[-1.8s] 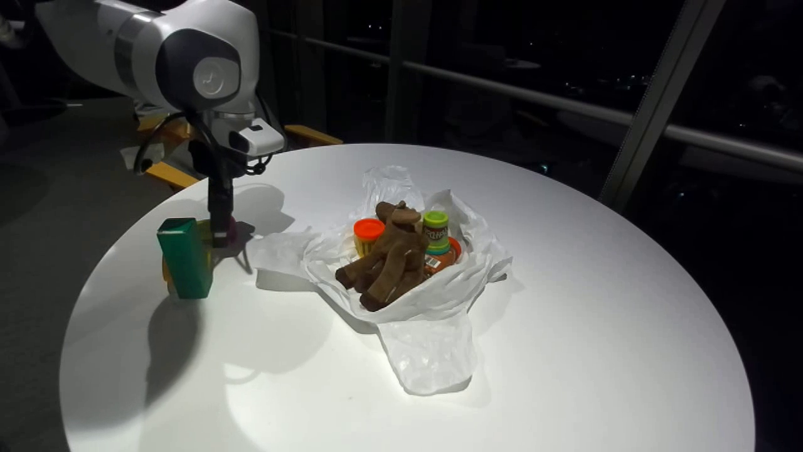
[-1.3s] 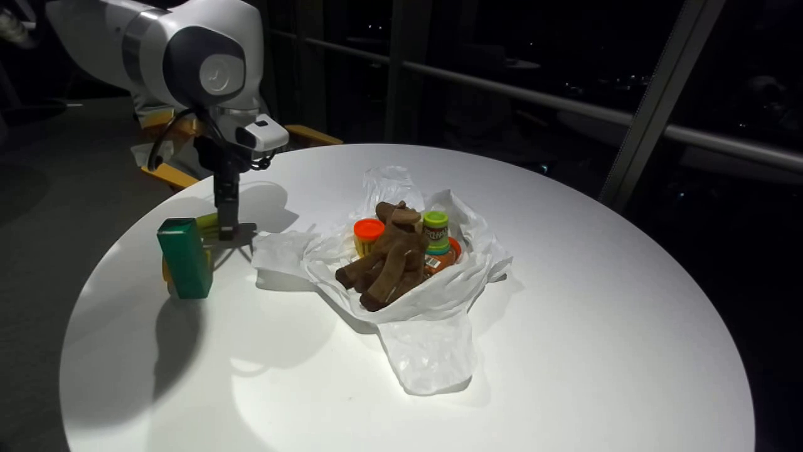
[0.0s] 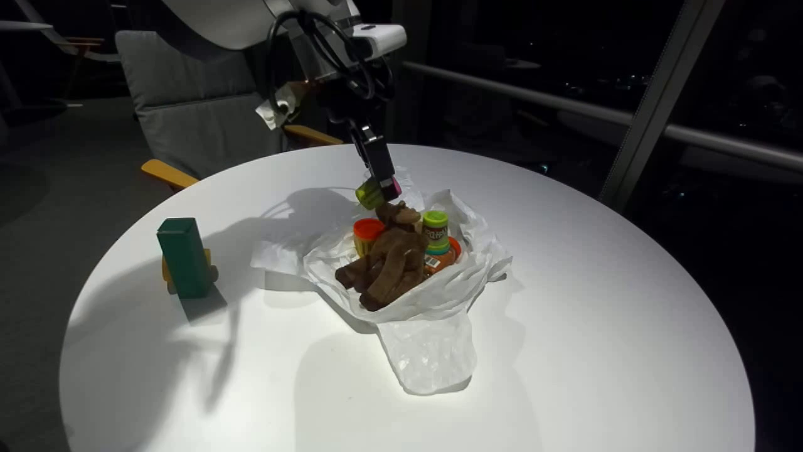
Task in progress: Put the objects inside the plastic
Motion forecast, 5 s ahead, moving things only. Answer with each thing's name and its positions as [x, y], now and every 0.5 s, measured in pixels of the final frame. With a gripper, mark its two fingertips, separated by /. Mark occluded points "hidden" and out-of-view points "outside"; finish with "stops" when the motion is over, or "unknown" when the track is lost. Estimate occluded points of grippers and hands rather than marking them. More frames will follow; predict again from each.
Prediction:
yellow tub with purple lid: [378, 192] [352, 223] [336, 241] [344, 247] stops
gripper: [391, 197]/[383, 187] [364, 229]/[356, 219] [353, 241]/[344, 234] [364, 240]/[356, 236] [366, 231]/[353, 224] [372, 193]/[359, 184] [342, 147]/[321, 135] [277, 148]/[246, 132] [275, 151]/[241, 136] [270, 120]/[219, 112] [227, 130]/[168, 122]

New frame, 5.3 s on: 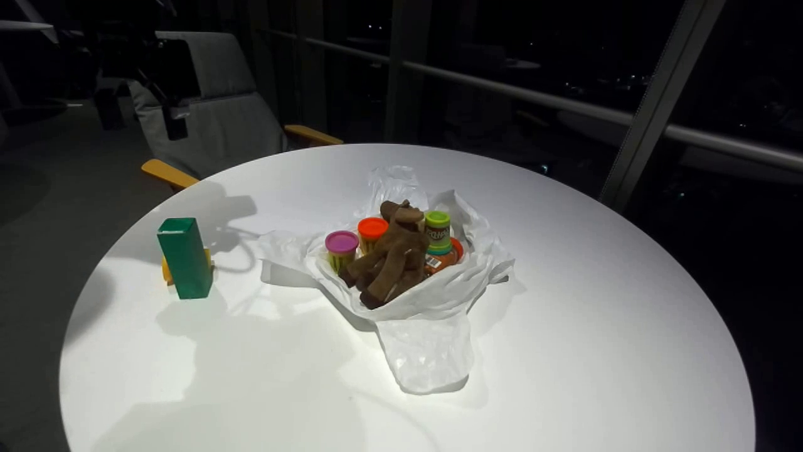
green box: [186, 257] [186, 257] [186, 257] [186, 257] [186, 257] [186, 257] [186, 257] [187, 251] [250, 210] [333, 184] [360, 215]
gripper: [180, 137]/[120, 129] [127, 159]/[61, 154] [198, 181]/[120, 180] [202, 194]/[118, 192] [204, 219]/[125, 216] [196, 228]/[118, 225] [206, 236]/[146, 237] [196, 236]/[170, 236] [245, 181]/[223, 181] [346, 154]/[327, 157] [367, 196]/[350, 198]

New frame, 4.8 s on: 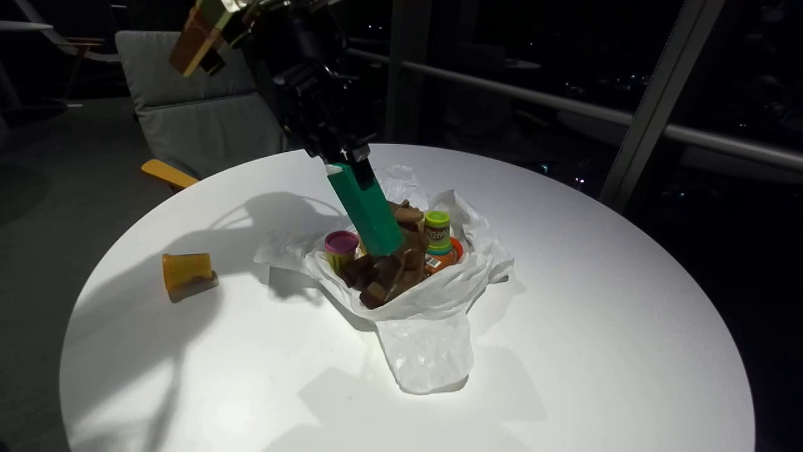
green box: [364, 208] [354, 225] [351, 235] [348, 244] [376, 246] [391, 255] [395, 261] stops
gripper: [368, 179]/[351, 183] [360, 200]/[345, 201] [348, 193]/[335, 191] [351, 221]/[338, 218] [385, 226]/[372, 224] [407, 224]/[391, 224] [421, 210]/[390, 214] [390, 172]/[363, 174] [299, 151]/[273, 146] [255, 194]/[236, 176] [203, 209]/[198, 184]

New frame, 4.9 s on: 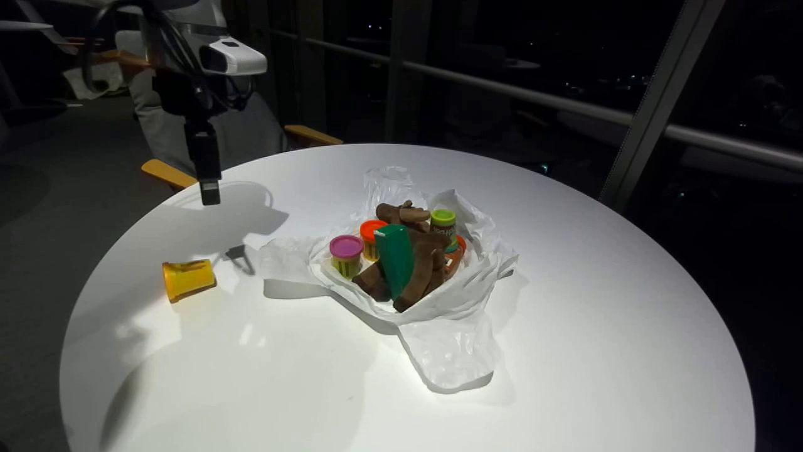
yellow tub with yellow lid: [188, 279] [187, 272] [188, 278] [187, 275] [187, 276] [206, 263] [226, 250] [334, 194] [359, 207] [363, 236] [366, 257]
gripper: [213, 202]/[205, 179] [188, 239]/[185, 211] [182, 265]/[173, 234] [194, 281]/[176, 251] [194, 293]/[169, 263] [186, 293]/[171, 276] [228, 270]/[216, 254] [348, 207]/[333, 196] [387, 215]/[372, 206] [406, 217]/[378, 204] [419, 191]/[393, 177]

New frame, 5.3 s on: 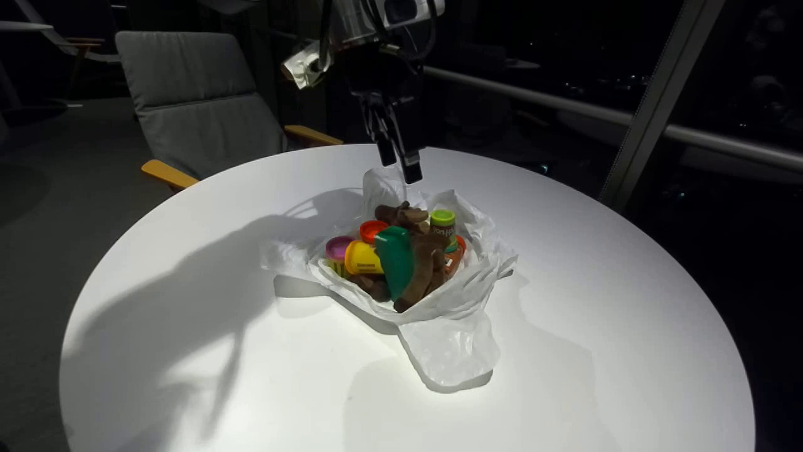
gripper: [415, 180]/[391, 165] [405, 239]/[382, 206] [411, 277]/[386, 224] [411, 317]/[390, 254] [382, 365]/[378, 291] [387, 398]/[399, 313] [412, 422]/[430, 333] [422, 410]/[436, 328] [431, 403]/[441, 326] [435, 399]/[444, 336] [450, 376]/[453, 356]

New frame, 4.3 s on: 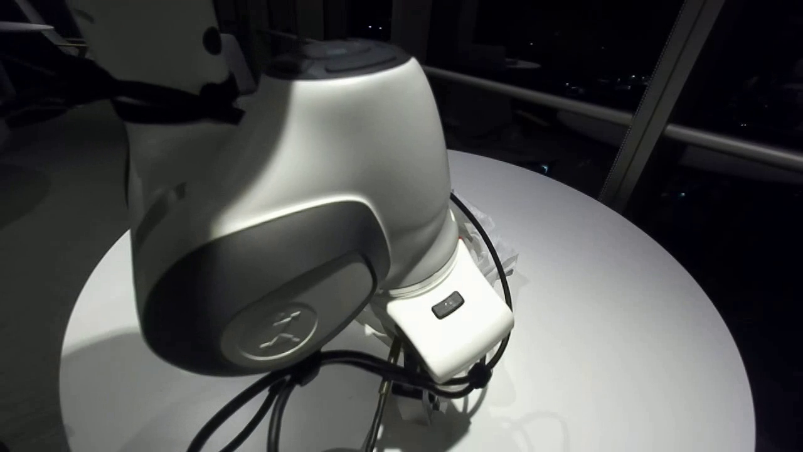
white plastic bag: [401, 276] [401, 275] [401, 274] [401, 271] [399, 261] [409, 248] [407, 219] [403, 229] [400, 254] stops
gripper: [429, 401]/[439, 329] [444, 390]/[450, 350] [456, 358]/[456, 358] [443, 352]/[443, 351] [435, 309]/[435, 308] [443, 188]/[442, 188] [442, 68]/[442, 67] outside [384, 2]/[353, 11] [386, 85]/[355, 80] [387, 129]/[355, 120]

